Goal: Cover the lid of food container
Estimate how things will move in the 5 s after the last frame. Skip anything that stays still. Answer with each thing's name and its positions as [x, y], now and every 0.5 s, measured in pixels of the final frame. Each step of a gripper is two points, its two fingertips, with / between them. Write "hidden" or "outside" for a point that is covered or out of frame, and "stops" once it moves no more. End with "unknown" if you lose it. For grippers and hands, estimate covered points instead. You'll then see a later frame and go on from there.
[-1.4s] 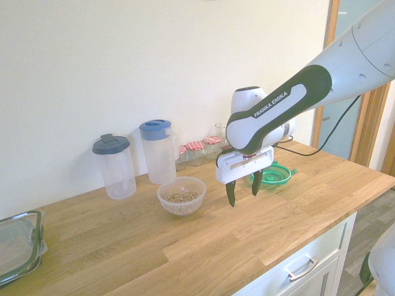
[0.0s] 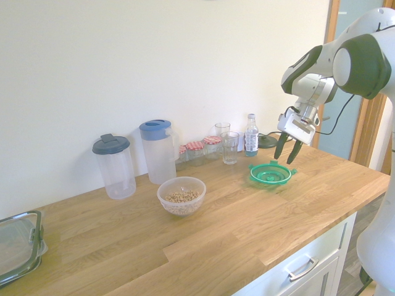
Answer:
round green lid: [270, 175] [270, 175] [270, 175] [270, 175] [269, 176] [266, 176] [275, 160] [278, 139] [266, 129] [251, 140] [236, 144]
robot gripper: [275, 158]/[288, 163] [273, 165]/[286, 170] [268, 165]/[284, 171] [270, 167]/[284, 172] [273, 171]/[282, 175] [274, 174]/[278, 176] [283, 157]/[286, 158] [285, 131]/[288, 132] [272, 118]/[275, 117] [253, 127]/[256, 124] [234, 131]/[237, 127]

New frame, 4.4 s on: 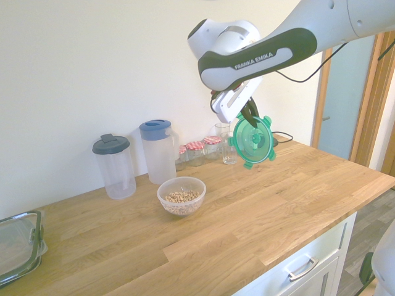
round green lid: [253, 140] [241, 142] [215, 151] [203, 158] [195, 163] [191, 165] [188, 170] [185, 173] [182, 180] [180, 185] [179, 188]
robot gripper: [256, 127]/[259, 124] [240, 128]/[243, 125] [210, 139]/[214, 134] [197, 146]/[199, 142] [186, 152]/[189, 148] [181, 157]/[183, 153] [178, 162]/[179, 158] [174, 167]/[175, 162] [170, 179]/[173, 162] [161, 187]/[169, 163] [151, 193]/[165, 165]

